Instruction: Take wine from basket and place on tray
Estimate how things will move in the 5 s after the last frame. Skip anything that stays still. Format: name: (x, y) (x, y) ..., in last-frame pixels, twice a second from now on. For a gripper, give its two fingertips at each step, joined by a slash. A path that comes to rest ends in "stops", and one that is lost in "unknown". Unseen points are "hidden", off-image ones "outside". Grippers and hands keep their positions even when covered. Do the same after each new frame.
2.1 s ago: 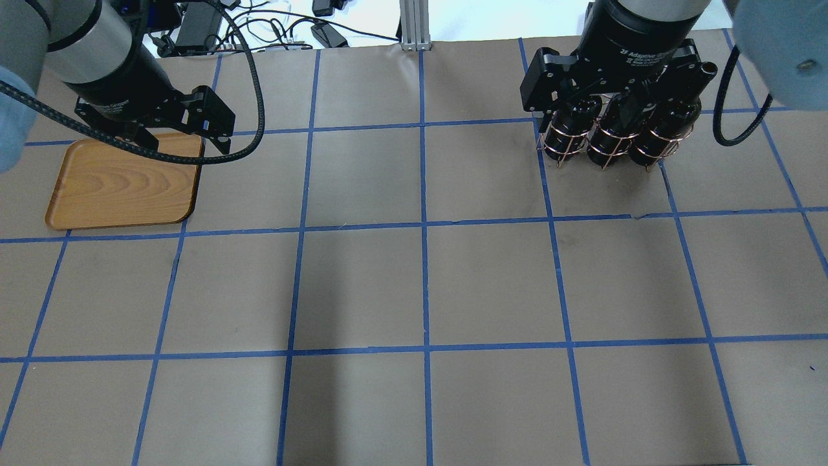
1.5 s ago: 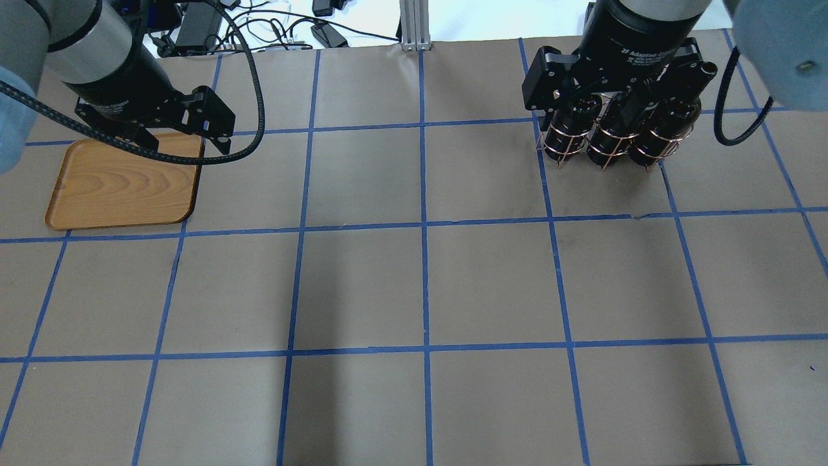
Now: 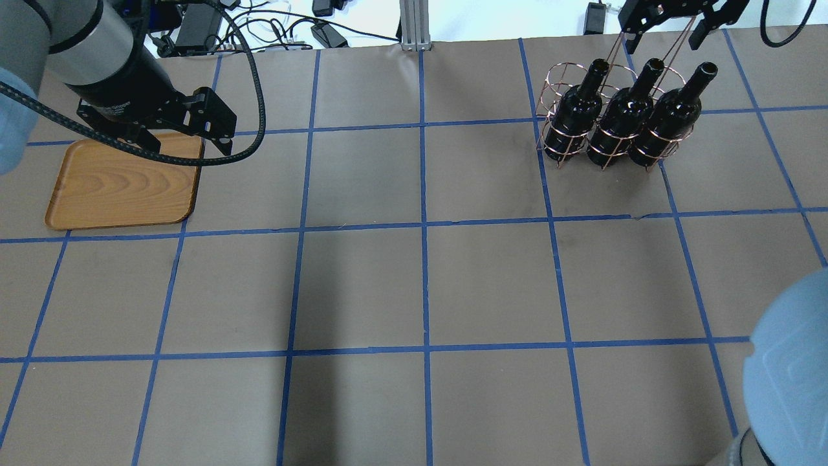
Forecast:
dark wine bottle: (625, 119) (625, 119) (626, 116) (630, 106) (660, 92) (623, 173) (546, 217) (466, 259) (409, 268) (366, 274) (361, 273)
robot's left gripper: (160, 149)/(226, 148) (160, 150)/(226, 149) (160, 150)/(227, 149) (160, 150)/(226, 149) (158, 148)/(225, 147) (156, 148)/(223, 147) (154, 149)/(220, 147) (150, 148)/(216, 145) (141, 147)/(207, 144) stops
robot's right gripper: (628, 59)/(683, 55) (621, 88)/(666, 85) (638, 80)/(656, 79) (649, 62)/(670, 60) (692, 48)/(718, 47) (643, 133)/(670, 133) (507, 210)/(532, 213) (423, 240)/(444, 246) (386, 251)/(407, 257) (355, 259)/(375, 267) (349, 260)/(370, 268)

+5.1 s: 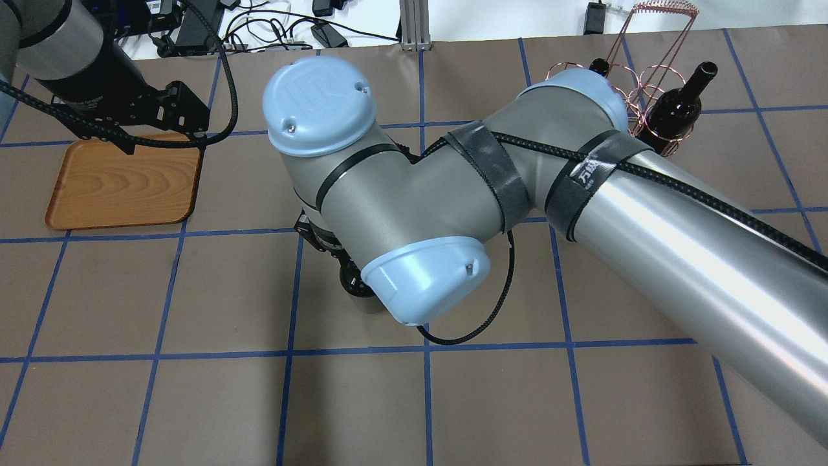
dark wine bottle: (361, 273) (363, 280) (364, 281) (364, 281) (364, 281) (364, 281) (364, 281) (364, 281) (364, 281) (347, 250) (327, 215)
robot's left gripper: (136, 147)/(203, 144) (119, 148)/(186, 143) (125, 152)/(191, 146) (135, 153)/(201, 149) (194, 160)/(261, 160) (281, 202)/(347, 205) (311, 239)/(370, 243) (319, 257)/(374, 261) (329, 260)/(369, 263) (339, 258)/(360, 259) (314, 212)/(335, 213)
robot's right gripper: (349, 260)/(370, 268) (335, 256)/(378, 272) (329, 233)/(393, 253) (423, 189)/(493, 202) (517, 148)/(592, 154) (538, 145)/(615, 144) (563, 130)/(643, 129) (573, 130)/(655, 130) stops

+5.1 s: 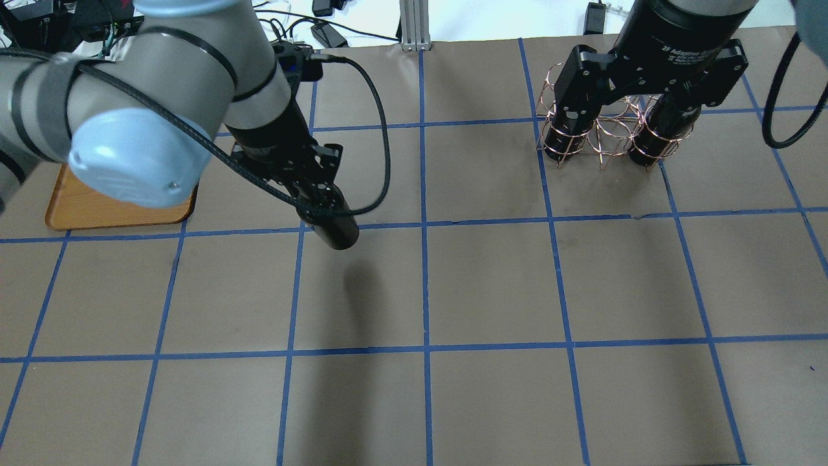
dark wine bottle: (325, 211) (256, 182) (186, 154) (124, 133) (103, 144) stops
robot's left gripper: (307, 202)/(328, 204) (199, 131)/(220, 133) (97, 98)/(117, 101) (54, 96)/(73, 98) (46, 110)/(63, 112) (48, 115)/(65, 116) (28, 108)/(71, 111) (50, 84)/(109, 86) (141, 81)/(206, 81) (184, 110)/(251, 107) (173, 140)/(243, 139)

